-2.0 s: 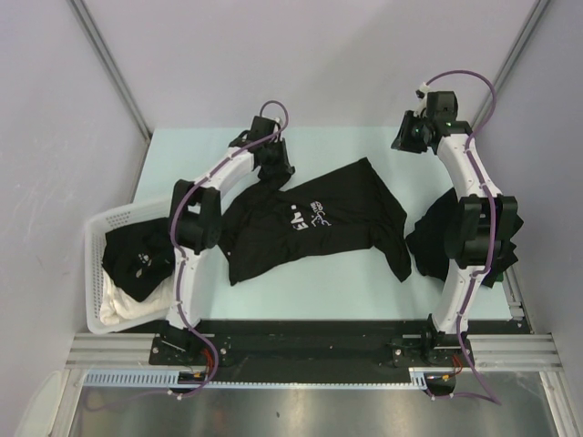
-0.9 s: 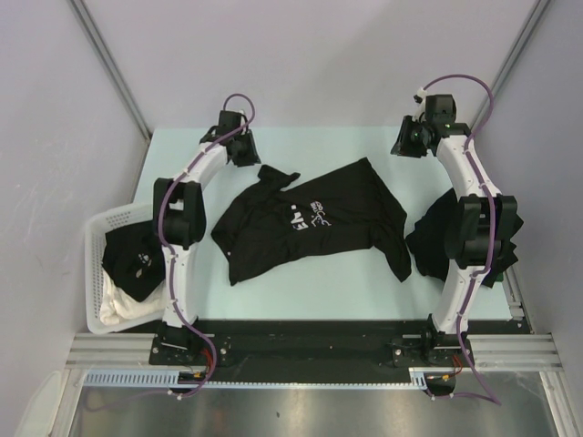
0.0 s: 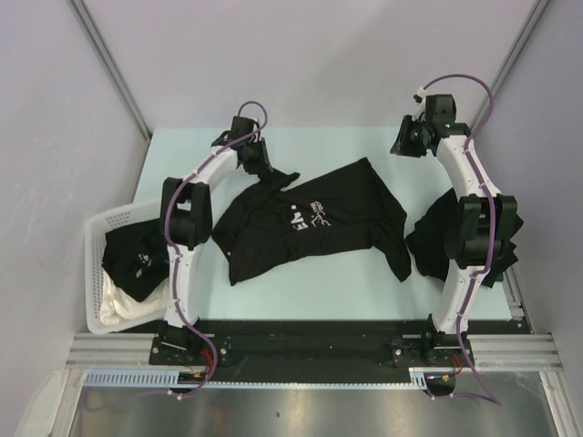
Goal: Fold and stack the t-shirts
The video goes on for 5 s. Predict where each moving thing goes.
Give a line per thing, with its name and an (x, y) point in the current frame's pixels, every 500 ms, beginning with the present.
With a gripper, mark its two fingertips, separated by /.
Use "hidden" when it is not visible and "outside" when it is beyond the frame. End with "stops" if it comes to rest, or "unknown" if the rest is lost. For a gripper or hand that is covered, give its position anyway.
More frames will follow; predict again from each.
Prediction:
robot's left gripper: (267, 172)/(272, 171) (263, 171)/(269, 170) (260, 172)/(266, 170) (261, 173)/(267, 172) (264, 180)/(265, 180) (261, 178)/(261, 178) (238, 143)/(238, 143) (228, 158)/(228, 158) (221, 166)/(221, 166) stops
robot's right gripper: (392, 152)/(397, 153) (390, 151)/(395, 153) (388, 151)/(393, 152) (388, 151)/(393, 152) (386, 151)/(392, 152) (382, 151)/(388, 153) (363, 169)/(368, 170) (361, 162)/(366, 162) (365, 155)/(371, 156) (369, 159)/(375, 159) (363, 164)/(369, 164)

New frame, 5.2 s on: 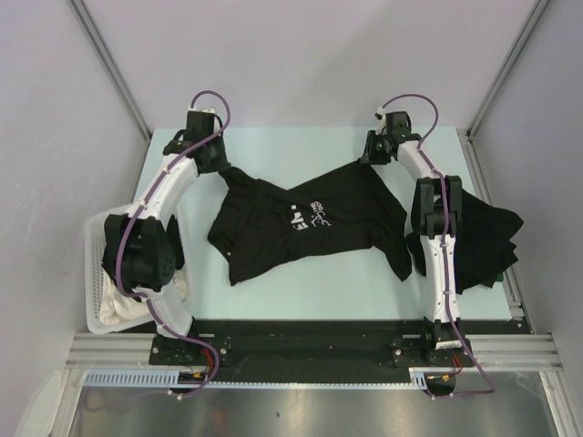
black t-shirt with white print: (308, 218) (308, 218) (308, 218) (307, 210) (309, 144) (311, 129) (312, 136) (308, 110) (283, 58) (308, 110) (305, 93)
robot's left gripper: (224, 166)/(224, 166) (224, 167)/(224, 167) (224, 167)/(224, 167) (225, 144)/(225, 144) (179, 99)/(179, 99) (152, 77)/(152, 77) (163, 69)/(163, 69) (183, 55)/(183, 55) outside (161, 43)/(161, 43) (152, 23)/(152, 23)
robot's right gripper: (361, 162)/(366, 163) (359, 155)/(365, 156) (361, 161)/(361, 161) (364, 152)/(364, 152) (401, 76)/(401, 76) (416, 65)/(416, 65) (427, 43)/(427, 43) (418, 41)/(418, 41) outside (422, 32)/(422, 32) (441, 14)/(441, 14)

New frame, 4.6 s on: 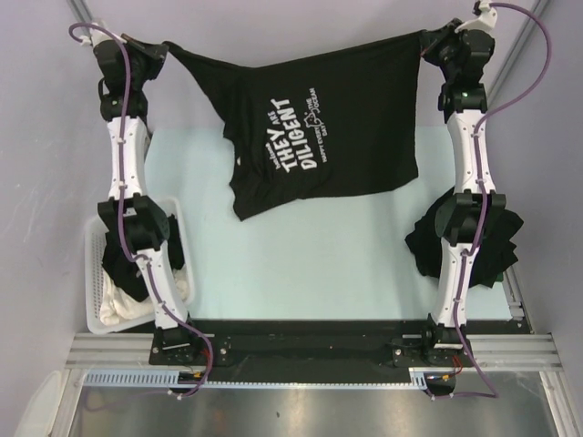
black t-shirt with white print: (314, 123) (303, 102) (297, 158) (300, 208) (303, 231) (302, 236) (301, 240) stops
robot's left gripper: (165, 46)/(165, 46) (128, 12)/(128, 12) (177, 143)/(177, 143) (164, 226)/(164, 226) (199, 281)/(199, 281) (201, 281)/(204, 280) (209, 228)/(214, 225) (213, 202)/(217, 199) (211, 206)/(216, 203) stops
robot's right gripper: (424, 33)/(424, 33) (457, 0)/(457, 0) (450, 116)/(450, 116) (429, 207)/(429, 207) (417, 258)/(417, 258) (405, 264)/(420, 274) (385, 238)/(397, 248) (375, 192)/(387, 198) (379, 171)/(391, 173) (387, 175)/(398, 177) (389, 179)/(398, 181)

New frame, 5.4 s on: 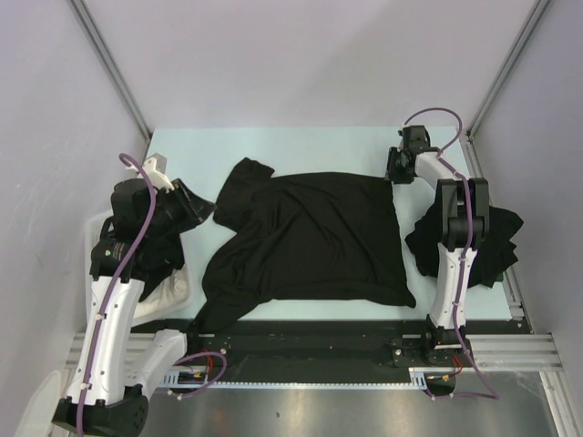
robot's left gripper: (209, 207)/(214, 205) (209, 208)/(214, 206) (209, 209)/(214, 207) (208, 207)/(214, 205) (222, 199)/(227, 197) (249, 214)/(254, 212) (240, 210)/(247, 207) (244, 218)/(250, 217) (239, 213)/(239, 213) (216, 202)/(216, 202) (190, 185)/(190, 185)
robot's right gripper: (386, 181)/(394, 182) (386, 175)/(388, 176) (388, 164)/(388, 164) (403, 163)/(403, 163) (400, 159)/(404, 160) (415, 115)/(420, 117) (411, 120)/(416, 122) stops

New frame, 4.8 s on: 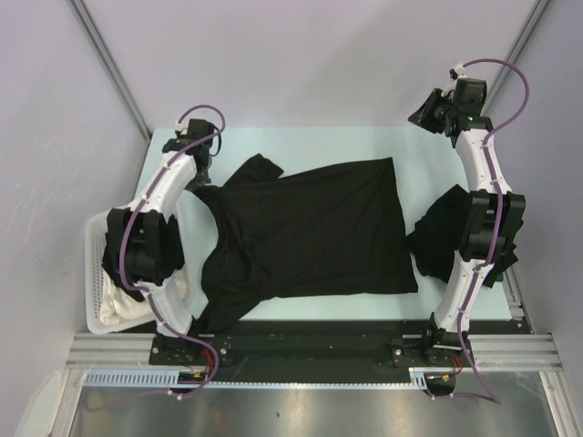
robot's left gripper: (190, 189)/(190, 189) (195, 179)/(197, 178) (214, 151)/(219, 150) (254, 155)/(259, 153) (253, 146)/(260, 144) (251, 150)/(257, 147) (253, 154)/(260, 151) (254, 158)/(261, 155) (258, 161)/(261, 160) (257, 156)/(257, 156) (245, 136)/(245, 136)
robot's right gripper: (410, 119)/(413, 121) (410, 119)/(413, 121) (409, 124)/(413, 126) (405, 129)/(408, 130) (396, 130)/(400, 132) (396, 130)/(399, 132) (395, 130)/(398, 131) (395, 129)/(398, 130) (394, 129)/(398, 130) (393, 129)/(396, 130) (373, 145)/(376, 146)

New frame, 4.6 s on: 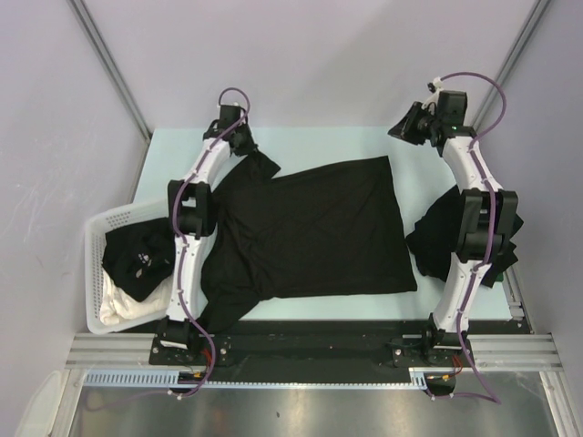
black t-shirt with white print: (303, 234) (301, 229) (300, 227) (300, 227) (300, 227) (300, 225) (300, 223) (300, 219) (301, 217) (301, 216) (302, 223)
robot's left gripper: (255, 151)/(255, 151) (241, 129)/(241, 129) (235, 127)/(235, 127) (232, 127)/(232, 127) (233, 129)/(233, 129) (233, 127)/(233, 127) (229, 127)/(229, 127) (218, 120)/(218, 120) (216, 119)/(216, 119) (218, 123)/(218, 123) (210, 137)/(210, 137)
robot's right gripper: (389, 133)/(391, 134) (372, 146)/(374, 147) (385, 153)/(389, 155) (387, 159)/(392, 161) (387, 156)/(391, 158) (386, 160)/(387, 161) (390, 153)/(390, 153) (397, 148)/(397, 148) (398, 147)/(398, 147) (400, 144)/(400, 144) (403, 142)/(403, 142)

